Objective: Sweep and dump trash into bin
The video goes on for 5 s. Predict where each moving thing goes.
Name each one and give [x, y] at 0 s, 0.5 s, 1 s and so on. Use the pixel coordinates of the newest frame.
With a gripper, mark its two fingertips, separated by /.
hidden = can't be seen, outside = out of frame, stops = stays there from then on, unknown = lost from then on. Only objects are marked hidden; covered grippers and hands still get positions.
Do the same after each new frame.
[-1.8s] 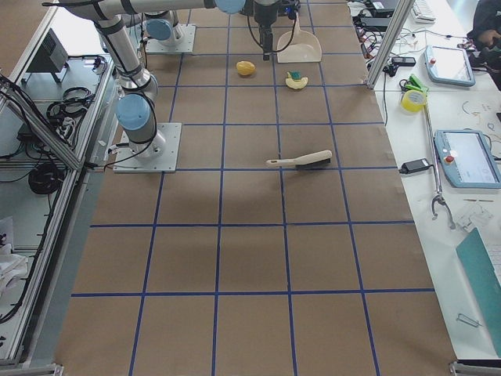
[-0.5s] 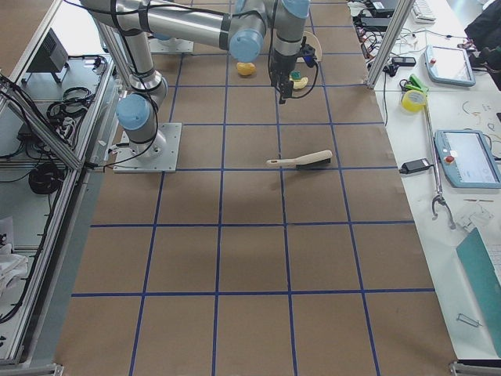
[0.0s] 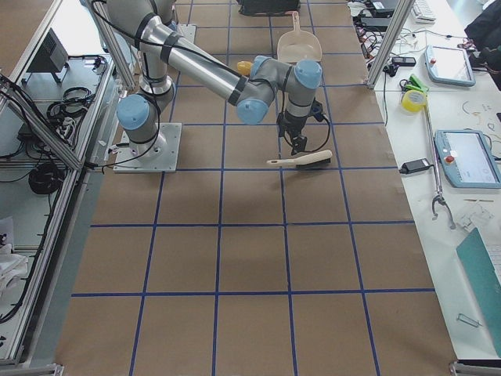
beige hand brush: [304, 161] [304, 161] [304, 161] [303, 159] [304, 155] [307, 142] [302, 116] [295, 96] [288, 85] [289, 81] [291, 77]
robot's left gripper: outside [276, 1]/[291, 4] [280, 8]/[296, 11] [288, 14]/[305, 15] [291, 19]/[307, 20] [291, 23]/[307, 24] [293, 24]/[305, 25] [297, 24]/[302, 24] stops
robot's right gripper: [281, 138]/[293, 155] [274, 152]/[285, 169] [271, 157]/[281, 172] [273, 163]/[278, 171] [275, 163]/[278, 168] [279, 145]/[281, 150] [275, 111]/[276, 116] [265, 88]/[265, 91] [262, 79]/[261, 83] stops

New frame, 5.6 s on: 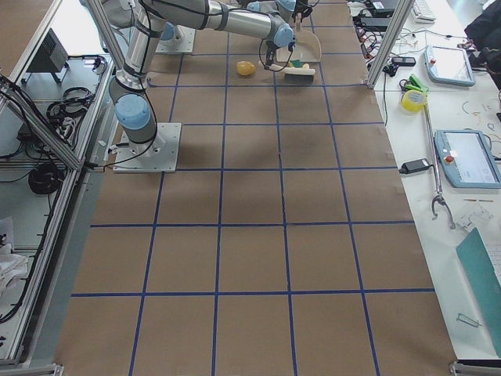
beige hand brush: [293, 72] [293, 65] [294, 59] [294, 52] [288, 56] [282, 61] [275, 65] [261, 67] [247, 70] [240, 71] [235, 72]
beige dustpan: [299, 44] [299, 44] [299, 44] [299, 44] [296, 45] [293, 46] [289, 45] [280, 42] [271, 38] [266, 39] [261, 42]
pale yellow croissant: [298, 69] [297, 62] [297, 55] [296, 49] [293, 50] [290, 51] [286, 51] [277, 47] [269, 44] [263, 46] [259, 49]
green and yellow sponge: [296, 64] [295, 58] [295, 51] [294, 45] [291, 45] [288, 46] [283, 45] [275, 42] [267, 38] [261, 40] [257, 43]
robot's left gripper: [295, 23]/[301, 23] [295, 23]/[301, 23] [295, 23]/[301, 23] [296, 23]/[301, 23] [296, 24]/[301, 23] [294, 24]/[300, 24] [285, 25]/[291, 26] [277, 19]/[283, 20] [270, 16]/[276, 16] [265, 18]/[271, 19] [260, 21]/[266, 21]
robot's right gripper: [266, 66]/[266, 70] [271, 56]/[270, 59] [271, 45]/[271, 50] [269, 42]/[268, 47] [269, 46]/[268, 50] [262, 55]/[262, 58] [247, 58]/[247, 61] [232, 59]/[232, 63] [219, 63]/[218, 66] [210, 60]/[208, 63] [207, 62]/[206, 65]

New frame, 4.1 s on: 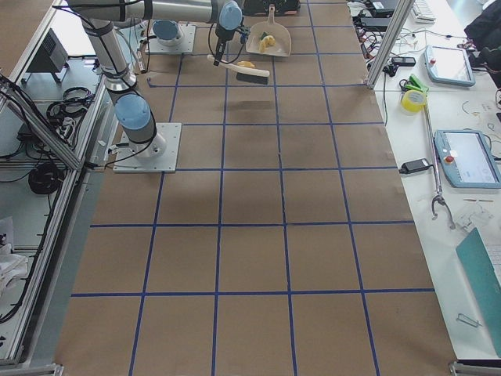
beige hand brush: [243, 70] [239, 71] [234, 72] [232, 70] [234, 67] [240, 62] [247, 56] [249, 53] [250, 52] [250, 52] [257, 62]
beige dustpan: [269, 37] [265, 40] [260, 43] [259, 44] [259, 44] [259, 44] [259, 44] [259, 44] [259, 44] [259, 45] [263, 41]
yellow potato-like lump: [246, 68] [246, 68] [246, 68] [246, 68] [247, 66] [250, 63] [254, 56] [256, 51] [257, 50] [258, 50] [260, 47]
pale yellow croissant: [267, 43] [262, 47] [258, 50] [257, 51] [257, 51] [257, 50] [262, 49] [268, 48] [268, 48] [268, 49] [272, 45]
green and yellow sponge: [265, 38] [260, 40] [256, 43] [255, 44] [255, 44] [256, 44] [258, 43] [260, 42] [260, 42] [261, 42] [264, 38]
robot's left gripper: [269, 16]/[275, 16] [263, 19]/[269, 20] [260, 21]/[266, 21] [260, 21]/[266, 21] stops
robot's right gripper: [216, 62]/[216, 65] [209, 61]/[208, 64] [207, 62]/[206, 65] [206, 61]/[204, 64] [208, 59]/[206, 62] [214, 57]/[212, 60] [222, 48]/[221, 51] [229, 39]/[227, 43] [229, 39]/[228, 42] [224, 44]/[223, 47] [225, 48]/[224, 51]

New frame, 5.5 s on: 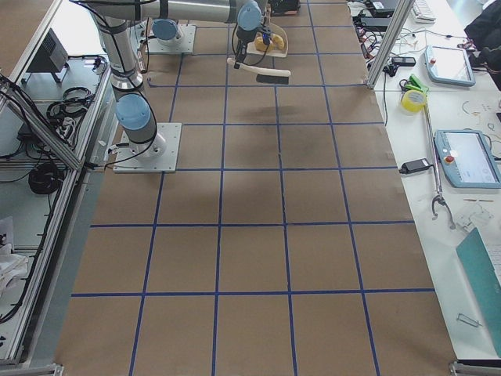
beige hand brush: [264, 72] [287, 102] [308, 132] [305, 146] [303, 154] [301, 157] [299, 159] stops
beige dustpan: [267, 37] [271, 19] [274, 2] hidden hidden hidden hidden hidden hidden hidden hidden
yellow potato-like lump: [262, 44] [269, 24] [275, 5] hidden hidden hidden hidden hidden hidden hidden hidden
pale yellow croissant: [276, 41] [283, 22] [289, 4] hidden hidden hidden hidden hidden hidden hidden hidden
robot's left gripper: [265, 17]/[271, 18] [271, 5]/[277, 5] outside outside outside outside outside outside outside outside outside
robot's right gripper: [236, 66]/[236, 70] [262, 97]/[262, 101] [278, 127]/[279, 132] [273, 147]/[273, 152] [273, 151]/[273, 157] [271, 154]/[272, 159] [269, 157]/[269, 162] [268, 157]/[269, 163] [269, 157]/[270, 166] [273, 152]/[275, 166] [283, 123]/[286, 141]

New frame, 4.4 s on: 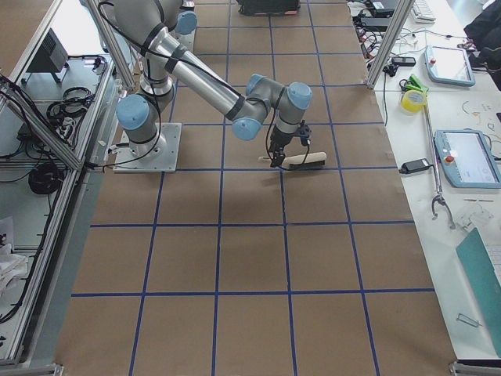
robot's right gripper: [271, 153]/[272, 167] [282, 132]/[285, 149] [277, 90]/[280, 107] [266, 53]/[267, 67] [261, 45]/[261, 59] [259, 46]/[260, 60] [265, 43]/[265, 58] stops

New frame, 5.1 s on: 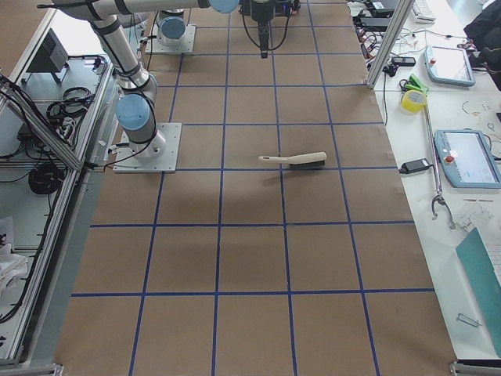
beige dustpan: hidden hidden hidden [294, 21] [296, 31] [298, 38] [299, 40] stops
robot's left gripper: outside outside outside outside [296, 12]/[302, 12] [297, 18]/[303, 18] [297, 23]/[303, 23] stops

